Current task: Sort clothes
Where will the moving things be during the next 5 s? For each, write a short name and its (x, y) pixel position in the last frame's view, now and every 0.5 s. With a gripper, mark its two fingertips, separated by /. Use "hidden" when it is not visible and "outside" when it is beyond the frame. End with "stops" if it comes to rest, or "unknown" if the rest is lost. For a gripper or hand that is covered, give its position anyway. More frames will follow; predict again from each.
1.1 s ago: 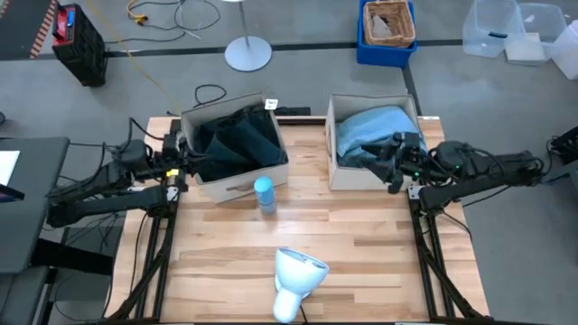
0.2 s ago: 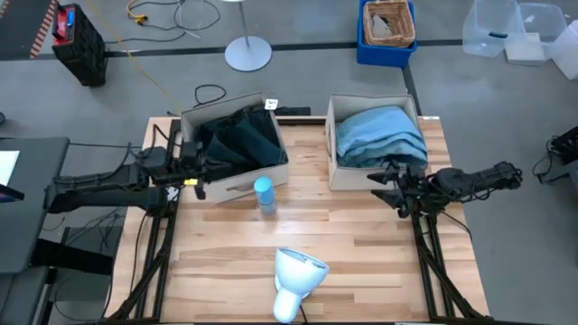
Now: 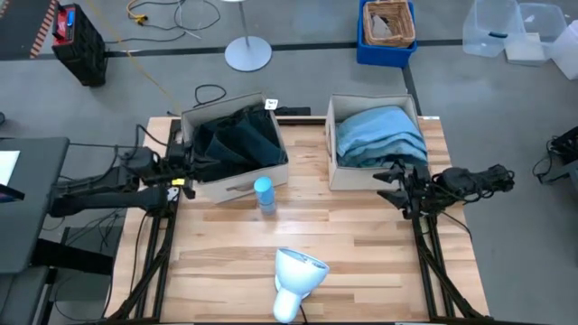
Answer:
robot's left gripper: (223, 163)/(223, 163) (225, 172)/(225, 172) (228, 180)/(228, 180) (230, 189)/(230, 189) (223, 182)/(223, 182) stops

